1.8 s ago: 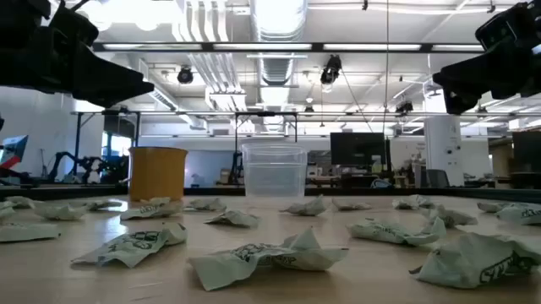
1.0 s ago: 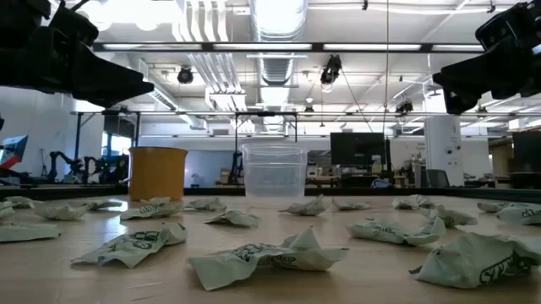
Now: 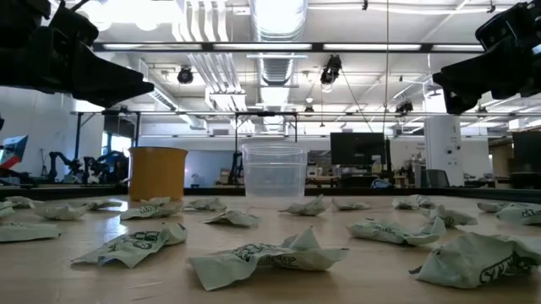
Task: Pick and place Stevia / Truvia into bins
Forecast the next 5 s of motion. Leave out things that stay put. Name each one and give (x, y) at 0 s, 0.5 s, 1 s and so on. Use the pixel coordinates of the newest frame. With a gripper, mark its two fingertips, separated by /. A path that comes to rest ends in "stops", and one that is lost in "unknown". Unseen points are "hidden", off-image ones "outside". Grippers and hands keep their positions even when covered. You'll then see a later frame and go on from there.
robot's left gripper: (151, 94)/(142, 88) (151, 94)/(142, 88) (151, 93)/(142, 87) (154, 63)/(147, 45) (155, 59)/(149, 41) (155, 74)/(146, 54) (164, 115)/(158, 103) (174, 127)/(167, 118) (179, 140)/(166, 134) (202, 177)/(195, 179) (200, 193)/(194, 197)
robot's right gripper: (440, 75)/(433, 79) (439, 74)/(434, 79) (439, 65)/(432, 69) (438, 52)/(431, 57) (439, 24)/(433, 31) (431, 44)/(426, 48) (424, 53)/(419, 55) (420, 60)/(416, 62) (421, 60)/(416, 62) (422, 66)/(417, 69) (422, 66)/(417, 69)

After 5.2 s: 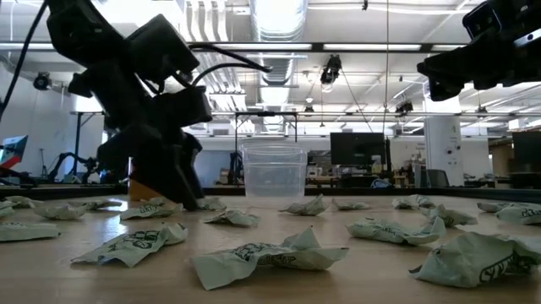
pale green sweetener packet: (205, 205) (209, 203) (208, 181) (239, 138) (265, 118) (269, 174) (269, 202) stops
robot's left gripper: (199, 202)/(193, 207) (198, 201)/(196, 202) (201, 179)/(201, 179) (227, 120)/(227, 120) (259, 121)/(259, 121) (260, 124)/(262, 127) (240, 83)/(239, 82) (200, 67)/(194, 63) (199, 67)/(193, 64) (199, 66)/(193, 63) (198, 63)/(190, 59)
robot's right gripper: (422, 66)/(417, 69) (422, 66)/(417, 69) (422, 67)/(417, 70) (420, 80)/(416, 83) (419, 81)/(415, 85) (420, 82)/(415, 85) (415, 112)/(410, 114) (379, 170)/(374, 169) (361, 192)/(349, 187) (361, 208)/(350, 203) (361, 205)/(361, 205)

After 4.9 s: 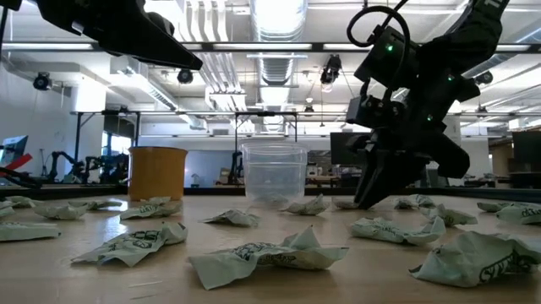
pale green sweetener packet: (351, 204) (327, 179) (302, 154) (278, 128) (274, 179) (273, 199) stops
pale green sweetener packet: (156, 203) (156, 203) (156, 203) (156, 203) (156, 203) (156, 203) (156, 203) (157, 202) (161, 201) (172, 189) (214, 145)
robot's left gripper: (198, 64)/(191, 60) (197, 64)/(190, 60) (199, 61)/(191, 57) (198, 62)/(191, 58) (171, 108)/(167, 109) (157, 145)/(163, 144) (155, 175)/(162, 176) (151, 189)/(157, 192) (147, 198)/(151, 201) (148, 200)/(148, 200) (205, 148)/(205, 148)
robot's right gripper: (361, 207)/(358, 205) (356, 179)/(356, 179) (311, 128)/(311, 128) (285, 131)/(285, 131) (300, 112)/(298, 110) (338, 57)/(333, 59) (342, 59)/(337, 61) (343, 61)/(338, 63) (344, 64)/(340, 65) (345, 66)/(342, 67) (349, 71)/(345, 72)

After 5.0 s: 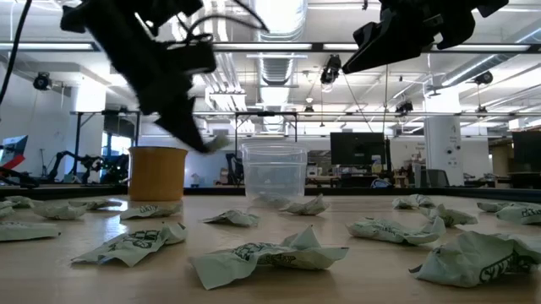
pale green sweetener packet: (214, 145) (251, 136) (273, 141) (272, 167) (271, 192) (270, 198) stops
pale green sweetener packet: (420, 201) (420, 201) (420, 201) (420, 201) (420, 201) (420, 201) (425, 202) (425, 202) (395, 176) (356, 176) (317, 183)
robot's left gripper: (205, 148)/(205, 148) (254, 129)/(254, 130) (262, 136)/(264, 138) (244, 101)/(247, 101) (229, 58)/(228, 55) (229, 59)/(228, 56) (229, 59)/(228, 56) (226, 63)/(225, 60) (220, 72)/(218, 71) (198, 95)/(194, 97) (182, 107)/(179, 110)
robot's right gripper: (349, 71)/(345, 72) (351, 76)/(347, 77) (355, 84)/(352, 85) (401, 145)/(396, 145) (419, 175)/(417, 174) (419, 183)/(416, 182) (420, 203)/(422, 202) (421, 202)/(422, 201) (394, 178)/(394, 178) (324, 119)/(324, 120) (284, 130)/(284, 130)

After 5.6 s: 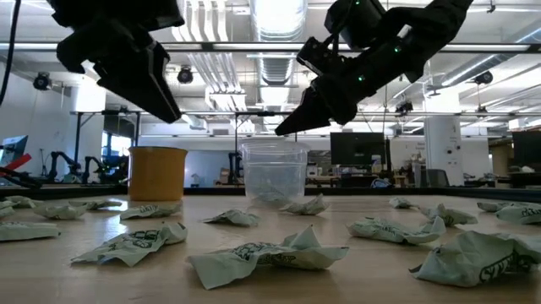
pale green sweetener packet: (151, 211) (151, 211) (151, 211) (151, 211) (151, 211) (153, 209) (199, 170) (245, 137) (269, 133) (275, 181) (276, 190)
robot's left gripper: (177, 116)/(173, 119) (159, 157)/(151, 157) (149, 188)/(143, 190) (139, 203)/(132, 205) (134, 208)/(132, 208) (132, 209)/(132, 209) (192, 157)/(191, 157) (239, 128)/(239, 128) (257, 128)/(257, 128) (256, 125)/(258, 130) (248, 76)/(247, 78)
robot's right gripper: (277, 132)/(277, 131) (319, 105)/(312, 105) (362, 73)/(354, 76) (377, 59)/(368, 64) (378, 60)/(369, 64) (378, 60)/(369, 64) (377, 60)/(369, 64) (377, 64)/(370, 67) (379, 69)/(372, 71) (399, 112)/(393, 114) (409, 171)/(403, 171)

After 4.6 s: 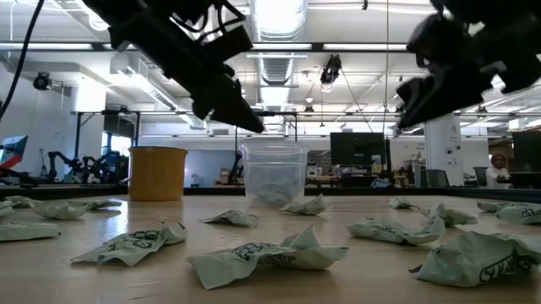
pale green sweetener packet: (403, 203) (403, 203) (401, 203) (397, 202) (356, 167) (314, 131) (287, 143) (279, 183) stops
robot's left gripper: (256, 122)/(258, 127) (243, 65)/(241, 65) (234, 52)/(230, 52) (234, 53)/(230, 53) (233, 55)/(228, 55) (215, 79)/(210, 80) (211, 84)/(205, 85) (201, 94)/(195, 95) (132, 140)/(124, 142) (103, 173)/(91, 179) (107, 185)/(94, 193)
robot's right gripper: (408, 131)/(401, 132) (407, 180)/(401, 179) (403, 207)/(397, 204) (405, 210)/(403, 208) (379, 166)/(379, 166) (318, 113)/(318, 113) (286, 136)/(286, 136) (294, 129)/(293, 127) (332, 108)/(326, 107) (360, 89)/(352, 90) (359, 92)/(353, 92)

